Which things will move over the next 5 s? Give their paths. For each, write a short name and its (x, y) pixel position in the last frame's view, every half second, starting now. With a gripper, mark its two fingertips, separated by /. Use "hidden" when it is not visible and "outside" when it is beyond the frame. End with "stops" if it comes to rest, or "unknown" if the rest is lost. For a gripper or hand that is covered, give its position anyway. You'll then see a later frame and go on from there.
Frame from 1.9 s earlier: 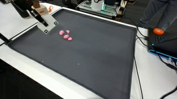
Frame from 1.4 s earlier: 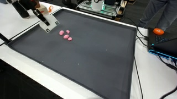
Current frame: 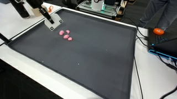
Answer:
white scraper with markers: (53, 22) (54, 21) (55, 20) (56, 19) (57, 18) (56, 15) (55, 13) (55, 16) (58, 23) (60, 27) (60, 28)
gripper: (53, 23)/(53, 23) (53, 22)/(54, 22) (55, 21)/(55, 21) (57, 21)/(58, 21) (56, 19)/(57, 19) (54, 12)/(55, 12) (54, 12)/(55, 12) (54, 16)/(55, 16) (57, 24)/(58, 24) (60, 27)/(60, 27) (60, 29)/(61, 29)

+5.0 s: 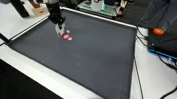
white scraper with markers: (60, 28) (59, 30) (58, 32) (58, 33) (58, 31) (59, 30) (60, 29) (61, 27) (61, 27) (60, 30) (59, 32)
gripper: (60, 29)/(61, 29) (60, 31)/(60, 31) (58, 33)/(59, 33) (57, 33)/(58, 33) (58, 32)/(59, 32) (59, 30)/(59, 31) (59, 29)/(60, 29) (61, 27)/(61, 27) (61, 27)/(62, 27) (61, 30)/(61, 30) (61, 32)/(61, 32)

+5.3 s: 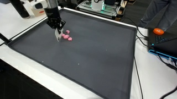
white scraper with markers: (59, 34) (56, 35) (53, 31) (54, 25) (61, 19) (71, 20) (76, 24) (77, 30) (76, 34) (74, 35) (70, 34)
gripper: (59, 34)/(60, 34) (57, 37)/(57, 37) (52, 34)/(53, 34) (52, 25)/(53, 26) (61, 19)/(61, 20) (71, 19)/(72, 20) (76, 24)/(76, 24) (77, 30)/(77, 30) (76, 33)/(77, 33) (75, 34)/(75, 35) (71, 34)/(72, 34)

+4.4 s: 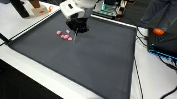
white scraper with markers: (75, 35) (71, 34) (67, 33) (60, 29) (53, 23) (48, 20) (48, 19) (49, 20) (48, 21) stops
gripper: (75, 34)/(76, 35) (72, 34)/(73, 35) (68, 33)/(68, 33) (59, 28)/(59, 28) (51, 24)/(51, 24) (47, 20)/(47, 20) (48, 20)/(48, 20) (48, 21)/(48, 21) (48, 22)/(48, 22) (48, 22)/(48, 23) (47, 24)/(47, 24)

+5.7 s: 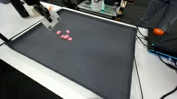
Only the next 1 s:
white scraper with markers: (51, 20) (54, 15) (56, 13)
gripper: (50, 21)/(51, 22) (54, 15)/(54, 16) (55, 14)/(55, 14)

